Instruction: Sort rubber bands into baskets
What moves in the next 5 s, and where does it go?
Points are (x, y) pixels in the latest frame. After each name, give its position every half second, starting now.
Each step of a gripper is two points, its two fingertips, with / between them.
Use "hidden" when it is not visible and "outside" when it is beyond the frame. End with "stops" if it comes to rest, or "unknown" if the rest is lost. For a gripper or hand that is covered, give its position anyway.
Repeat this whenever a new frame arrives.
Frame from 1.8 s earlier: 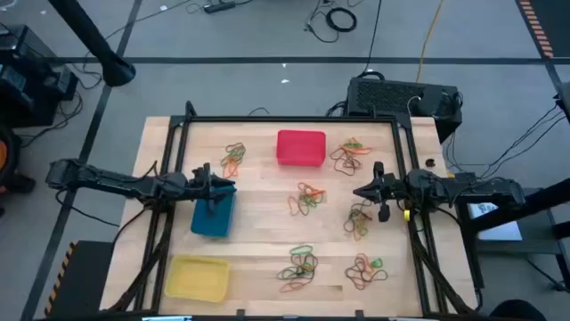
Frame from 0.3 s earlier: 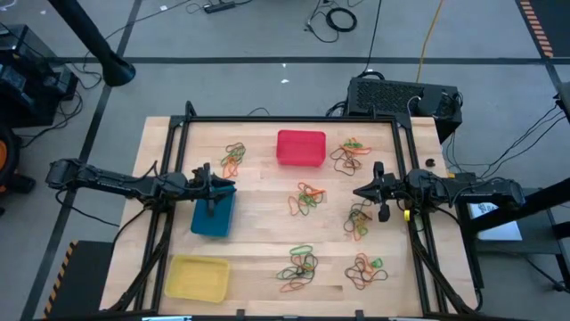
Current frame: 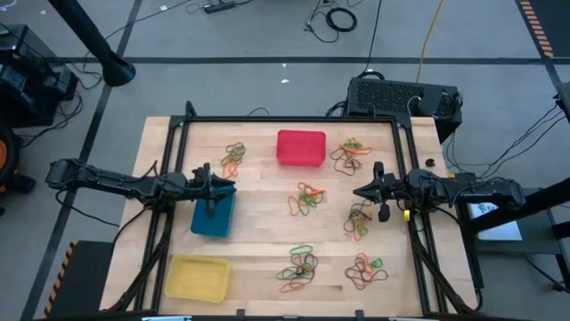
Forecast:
robot's left gripper: (236, 184)/(237, 191) (236, 184)/(237, 191) (236, 184)/(237, 191) (236, 184)/(237, 191) (235, 176)/(236, 184) (238, 168)/(239, 177) (287, 179)/(287, 188) (313, 193)/(312, 201) (310, 194)/(308, 202) (306, 198)/(304, 205) (305, 198)/(304, 199)
robot's right gripper: (352, 192)/(352, 192) (352, 192)/(352, 192) (352, 192)/(352, 192) (352, 192)/(352, 192) (353, 190)/(353, 190) (353, 189)/(353, 189) (347, 188)/(347, 188) (340, 190)/(340, 190) (322, 200)/(322, 200) (321, 198)/(321, 198) (321, 194)/(321, 194)

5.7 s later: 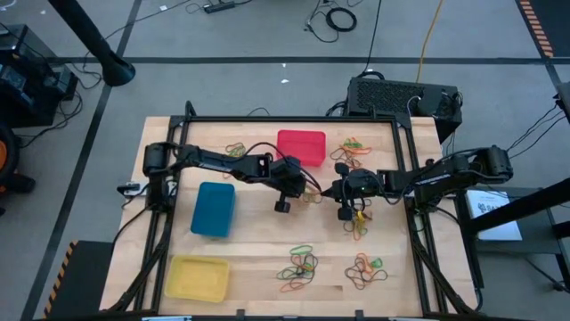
green rubber band: (305, 197) (299, 196) (297, 195) (298, 196) (298, 196) (297, 196) (297, 196) (295, 196) (294, 195) (276, 193) (242, 195)
robot's left gripper: (302, 192)/(302, 193) (296, 189)/(296, 190) (294, 184)/(293, 190) (296, 187)/(295, 193) (302, 180)/(301, 187) (300, 180)/(299, 186) (295, 184)/(294, 190) (291, 183)/(290, 189) (286, 186)/(286, 191) (280, 183)/(280, 184) (226, 189)/(227, 189)

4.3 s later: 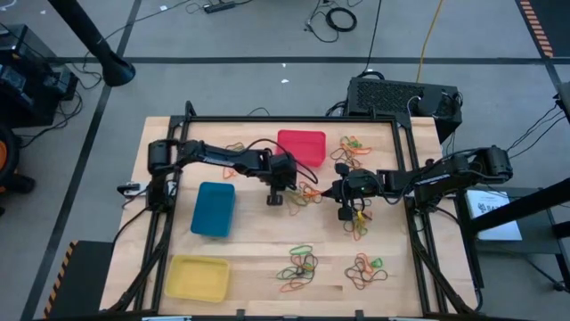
green rubber band: (293, 194) (250, 190) (230, 202) (216, 210) (213, 213) stops
robot's left gripper: (287, 186)/(287, 187) (250, 185)/(250, 185) (212, 197)/(212, 197) (209, 195)/(210, 198) (225, 181)/(226, 185) (235, 151)/(237, 154) (234, 151)/(236, 154) (233, 152)/(236, 154) (240, 148)/(240, 148) (233, 143)/(233, 143) (236, 143)/(237, 144)

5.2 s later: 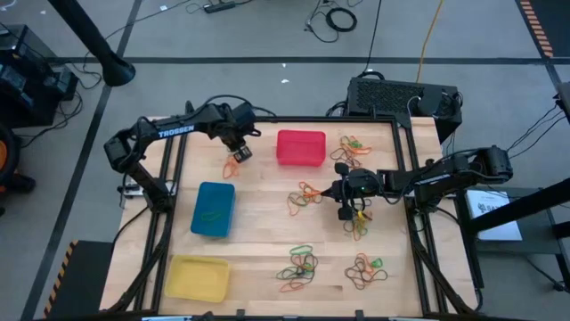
green rubber band: hidden hidden hidden hidden hidden (228, 171) (219, 188) (216, 199) stops
robot's left gripper: (238, 142)/(240, 145) (246, 146)/(249, 151) (249, 151)/(251, 156) (245, 153)/(247, 158) (249, 147)/(249, 147) (235, 164)/(235, 164) (229, 187)/(230, 187) (213, 196)/(213, 196) (215, 192)/(216, 198) (243, 175)/(243, 181) (276, 153)/(277, 159)
robot's right gripper: (321, 194)/(321, 194) (321, 194)/(321, 194) (321, 194)/(321, 194) (321, 194)/(321, 194) (321, 194)/(321, 194) (321, 194)/(321, 194) (320, 194)/(320, 194) (319, 193)/(319, 193) (319, 193)/(319, 193) (340, 159)/(340, 159) (350, 138)/(350, 138)

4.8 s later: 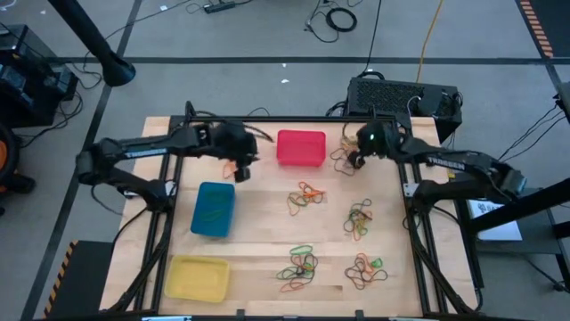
green rubber band: (354, 144) (354, 144) (354, 144) (354, 144) (354, 144) (354, 144) (354, 144) (354, 143) (354, 143) (326, 155) (320, 172)
robot's left gripper: (262, 153)/(263, 159) (284, 164)/(284, 170) (287, 176)/(286, 181) (286, 175)/(286, 181) (287, 175)/(286, 181) (287, 175)/(286, 181) (287, 175)/(286, 181) (286, 176)/(286, 182) (287, 174)/(287, 180) (300, 167)/(300, 173) (309, 172)/(309, 178)
robot's right gripper: (356, 142)/(356, 142) (346, 134)/(347, 133) (340, 139)/(345, 135) (339, 142)/(345, 137) (341, 128)/(342, 128) (340, 133)/(344, 130) (340, 140)/(348, 134) (339, 142)/(345, 137) (342, 133)/(342, 133) (332, 139)/(332, 139) (322, 182)/(322, 182)

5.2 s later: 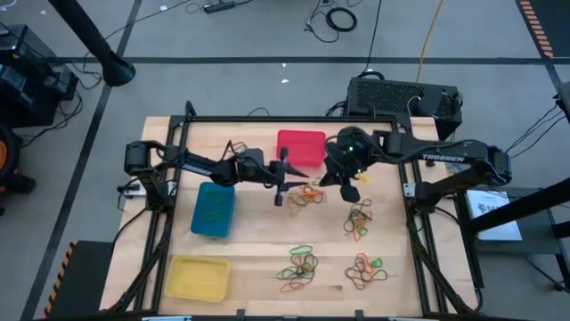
green rubber band: (316, 183) (313, 187) (310, 190) (309, 189) (308, 186) (263, 188) (221, 196) (216, 206) (213, 210) stops
robot's left gripper: (309, 179)/(308, 185) (309, 184)/(308, 190) (308, 189)/(307, 195) (308, 190)/(306, 196) (308, 190)/(308, 190) (269, 184)/(269, 184) (221, 194)/(221, 195) (218, 202)/(218, 203) (211, 197)/(213, 205) (269, 208)/(268, 218) (304, 238)/(302, 247)
robot's right gripper: (320, 185)/(320, 185) (315, 191)/(315, 191) (313, 189)/(313, 189) (313, 188)/(313, 188) (313, 189)/(312, 186) (315, 195)/(312, 186) (310, 201)/(307, 193) (314, 204)/(313, 196) (321, 212)/(321, 203) (327, 227)/(329, 218) (324, 237)/(325, 228)

